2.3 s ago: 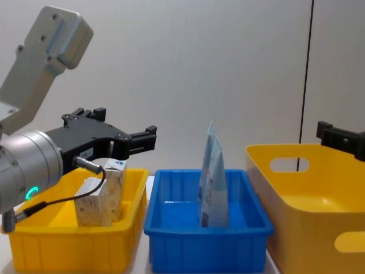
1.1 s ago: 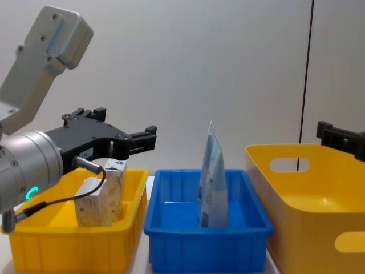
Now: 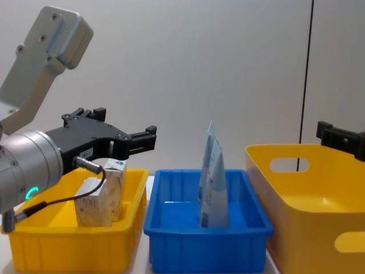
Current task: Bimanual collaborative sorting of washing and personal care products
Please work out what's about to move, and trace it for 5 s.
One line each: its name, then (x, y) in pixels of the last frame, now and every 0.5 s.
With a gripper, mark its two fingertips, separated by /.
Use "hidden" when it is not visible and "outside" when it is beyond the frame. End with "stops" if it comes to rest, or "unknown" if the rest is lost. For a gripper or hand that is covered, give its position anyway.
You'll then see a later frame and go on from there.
left gripper: (152, 133)/(101, 114) (147, 149)/(96, 132) (136, 175)/(85, 161) (132, 186)/(80, 173) (128, 187)/(77, 176) (121, 192)/(70, 182) (117, 197)/(65, 189) (112, 201)/(59, 195) (106, 202)/(65, 198) (101, 202)/(74, 199) (100, 197)/(78, 194)

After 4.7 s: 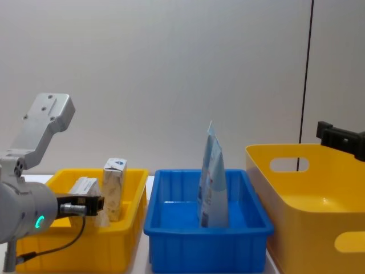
white floral tissue pack: (88, 207) (90, 197) (98, 167) (116, 140) (137, 134) (163, 144) (190, 170) (212, 202) (221, 216) (223, 219) (224, 220)
left gripper: (99, 203)/(78, 200) (101, 193)/(79, 190) (107, 158)/(86, 150) (124, 132)/(103, 121) (144, 124)/(125, 111) (167, 134)/(150, 117) (191, 160)/(173, 136) (212, 192)/(196, 161) (220, 205)/(205, 171) (223, 209)/(208, 174) (223, 210)/(208, 175)

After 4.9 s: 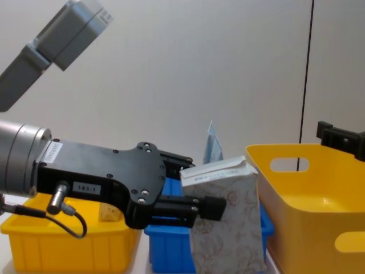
right gripper: (321, 130)/(364, 122) (321, 130)/(364, 122) (317, 134)/(363, 124) (317, 146)/(354, 130) (323, 171)/(343, 145) (323, 214)/(324, 178) (322, 257)/(305, 211) (309, 273)/(290, 222) (291, 273)/(278, 217) (278, 265)/(271, 209) (263, 254)/(260, 203)

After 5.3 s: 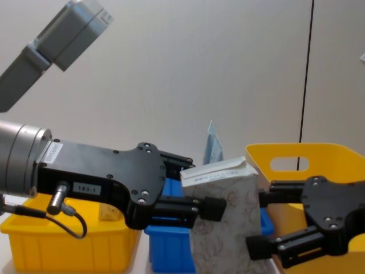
white floral tissue pack: (224, 221) (222, 219) (221, 218) (221, 216) (224, 215) (234, 213) (239, 211) (243, 201) (258, 178) (280, 149) (304, 133)
left gripper: (224, 210)/(209, 175) (224, 209)/(209, 175) (224, 209)/(209, 174) (224, 207)/(209, 173) (225, 207)/(210, 173) (225, 210)/(210, 174) (225, 219)/(210, 171) (218, 218)/(202, 165) (198, 197)/(179, 154) (174, 170)/(148, 139) (170, 163)/(142, 136)
right gripper: (250, 248)/(250, 200) (237, 247)/(244, 204) (224, 245)/(237, 208) (218, 242)/(235, 211) (222, 240)/(237, 211) (236, 239)/(250, 211) (243, 238)/(258, 210) (246, 227)/(262, 203) (259, 201)/(276, 183) (278, 169)/(297, 157) (301, 151)/(321, 143)

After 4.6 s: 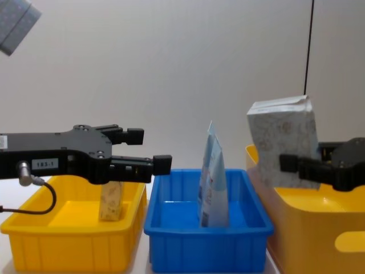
white floral tissue pack: (285, 143) (309, 130) (331, 123) (342, 125) (339, 126) (302, 177) (292, 195) (291, 202) (290, 207) stops
right gripper: (282, 163)/(301, 152) (305, 148)/(326, 141) (327, 139)/(348, 134) (337, 140)/(359, 136) (335, 141)/(356, 137) (326, 143)/(361, 136) (321, 143)/(362, 134) (317, 143)/(361, 133) (308, 141)/(354, 131) (279, 131)/(322, 123) (249, 120)/(291, 115)

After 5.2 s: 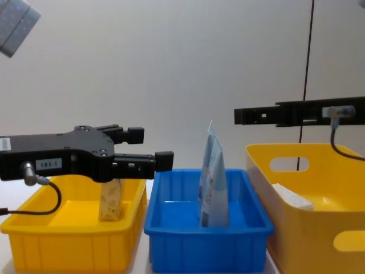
right gripper: (237, 116)/(278, 112) (221, 133)/(265, 124) (205, 149)/(252, 136) (195, 163)/(243, 148) (194, 171)/(243, 155) (198, 176)/(246, 161) (194, 179)/(240, 162) (191, 180)/(234, 164) (195, 179)/(227, 167) (204, 176)/(219, 171) (206, 175)/(217, 171)

